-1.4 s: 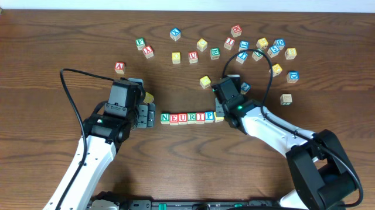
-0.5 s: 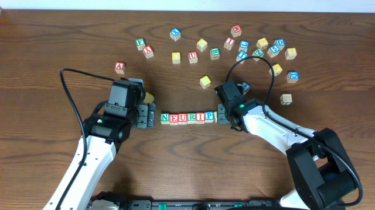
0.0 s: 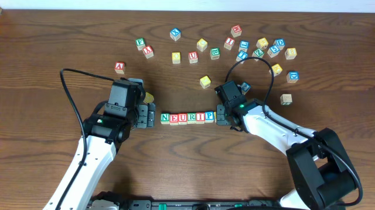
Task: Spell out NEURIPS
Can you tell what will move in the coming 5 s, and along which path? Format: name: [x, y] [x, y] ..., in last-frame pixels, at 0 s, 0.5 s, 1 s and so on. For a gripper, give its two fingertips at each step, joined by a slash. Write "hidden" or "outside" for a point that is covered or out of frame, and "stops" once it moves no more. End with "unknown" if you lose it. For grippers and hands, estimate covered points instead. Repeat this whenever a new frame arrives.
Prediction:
robot's right gripper: [227, 115]/[227, 115] [226, 116]/[226, 116] [225, 116]/[225, 116] [222, 116]/[222, 116] [226, 114]/[226, 114] [228, 102]/[228, 102] [202, 106]/[202, 106] [191, 122]/[191, 122] [193, 128]/[193, 128] [196, 127]/[196, 127] [199, 128]/[199, 128]

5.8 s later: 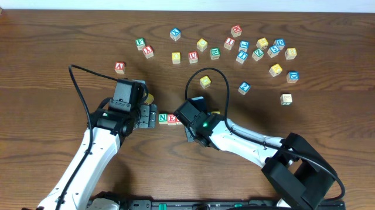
robot's left gripper: [125, 109]/[151, 112] [125, 109]/[151, 112] [125, 109]/[151, 112] [125, 109]/[151, 112] [125, 107]/[151, 110] [146, 107]/[148, 107] [153, 105]/[155, 105] [160, 108]/[161, 108] [160, 108]/[161, 108] [162, 111]/[163, 111] [162, 112]/[163, 112]
robot's right gripper: [199, 127]/[199, 127] [199, 126]/[199, 126] [199, 127]/[199, 127] [193, 131]/[193, 131] [205, 106]/[205, 106] [224, 96]/[224, 96] stops

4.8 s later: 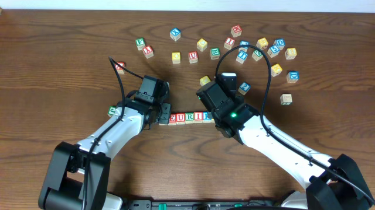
robot's left gripper: [162, 112]/[163, 112] [162, 112]/[163, 112] [159, 109]/[160, 109] [155, 112]/[156, 112] [153, 117]/[153, 117] [154, 120]/[155, 120] [155, 120]/[156, 121] [155, 120]/[156, 121] [156, 121]/[157, 121] [156, 121]/[157, 121] [152, 120]/[153, 120]

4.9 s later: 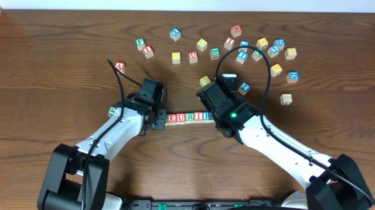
robot's left gripper: [153, 120]/[154, 120] [138, 108]/[139, 108] [139, 94]/[146, 94] [132, 91]/[159, 93] [132, 91]/[159, 93] [132, 91]/[159, 93] [131, 96]/[159, 98] [122, 101]/[151, 107] [116, 109]/[147, 117] [114, 113]/[145, 121] [115, 117]/[144, 124]
robot's right gripper: [225, 100]/[225, 100] [228, 100]/[228, 100] [248, 96]/[248, 96] [243, 92]/[276, 97] stops

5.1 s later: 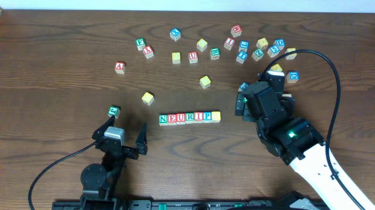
robot's right gripper: [244, 95]/[277, 99] [244, 95]/[277, 99] [244, 95]/[277, 99] [251, 79]/[287, 80] [261, 106]/[295, 100] [262, 120]/[294, 113] [262, 125]/[293, 117] [262, 124]/[293, 118] [265, 122]/[296, 119] stops

